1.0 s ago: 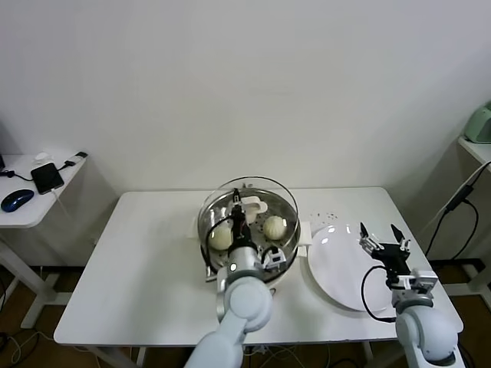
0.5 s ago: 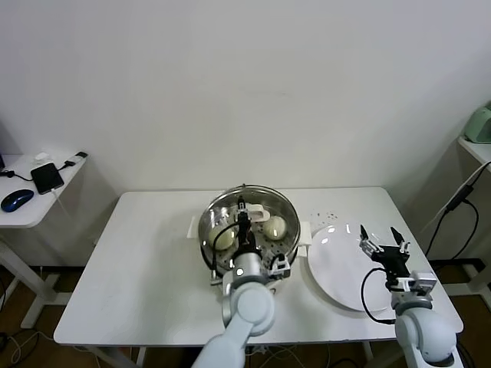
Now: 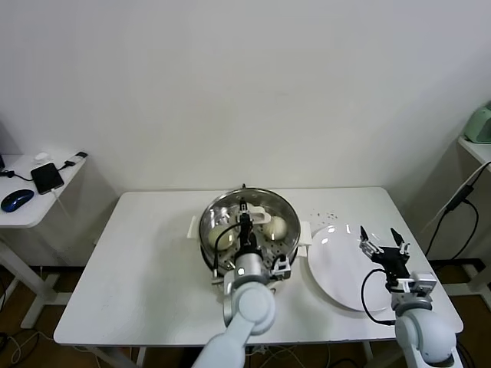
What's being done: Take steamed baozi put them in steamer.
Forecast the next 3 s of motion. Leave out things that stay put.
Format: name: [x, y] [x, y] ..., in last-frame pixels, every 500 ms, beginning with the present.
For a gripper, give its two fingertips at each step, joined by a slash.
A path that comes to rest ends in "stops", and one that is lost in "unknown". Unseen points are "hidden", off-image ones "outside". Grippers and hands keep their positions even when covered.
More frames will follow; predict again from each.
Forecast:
robot's left gripper: [240, 198]/[240, 200] [241, 200]/[242, 202] [244, 196]/[244, 205] [244, 194]/[249, 216] [223, 195]/[232, 218] [177, 201]/[198, 222] [133, 238]/[167, 247]
robot's right gripper: [396, 230]/[365, 227] [395, 230]/[364, 227] [395, 230]/[364, 228] [394, 230]/[364, 228] [391, 231]/[360, 229] [375, 234]/[346, 233] [370, 245]/[341, 244]

